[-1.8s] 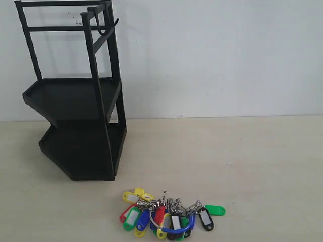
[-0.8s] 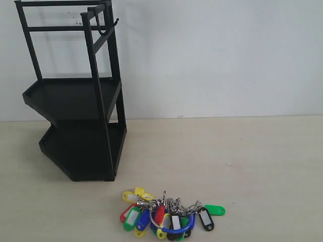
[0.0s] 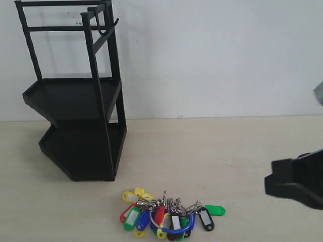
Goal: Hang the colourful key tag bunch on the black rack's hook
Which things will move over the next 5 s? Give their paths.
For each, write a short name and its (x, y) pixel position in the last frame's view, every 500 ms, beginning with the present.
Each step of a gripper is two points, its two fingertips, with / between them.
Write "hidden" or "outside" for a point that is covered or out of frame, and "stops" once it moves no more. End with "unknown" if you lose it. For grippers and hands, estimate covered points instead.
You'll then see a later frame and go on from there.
robot's right gripper: (270, 182)/(270, 182) (212, 240)/(221, 239) (180, 238)/(200, 240) (158, 236)/(172, 218) outside/(182, 215) outside/(184, 212) outside/(170, 213) (158, 241)/(173, 211) (164, 240)/(176, 213) (168, 232)/(173, 218) (170, 229)/(171, 224)

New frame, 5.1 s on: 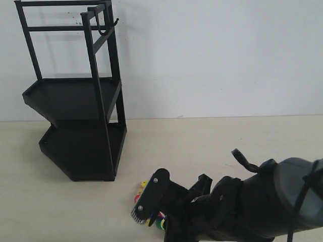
colourful key tag bunch: (168, 208) (164, 190) (168, 175) (173, 170) (172, 161) (155, 125) (139, 89) (127, 69) (122, 71) (118, 75) (114, 81)
robot's right gripper: (168, 225)/(170, 220) (158, 167)/(160, 165) (162, 135)/(165, 133) (170, 131)/(172, 130) (172, 124)/(174, 122) (152, 23)/(155, 22) (132, 28)/(134, 27) (116, 23)/(118, 22) (113, 27)/(115, 26) (108, 32)/(110, 31) (94, 32)/(125, 24)

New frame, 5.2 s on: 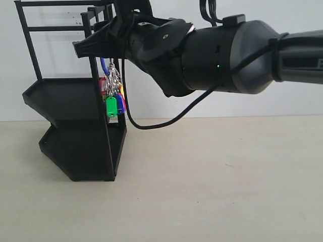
robot's right gripper: (98, 31)/(125, 24) (115, 23)/(141, 17) (154, 56)/(181, 49) (217, 120)/(247, 112) (223, 182)/(223, 182) (220, 186)/(221, 186) (227, 171)/(227, 171) outside outside outside outside

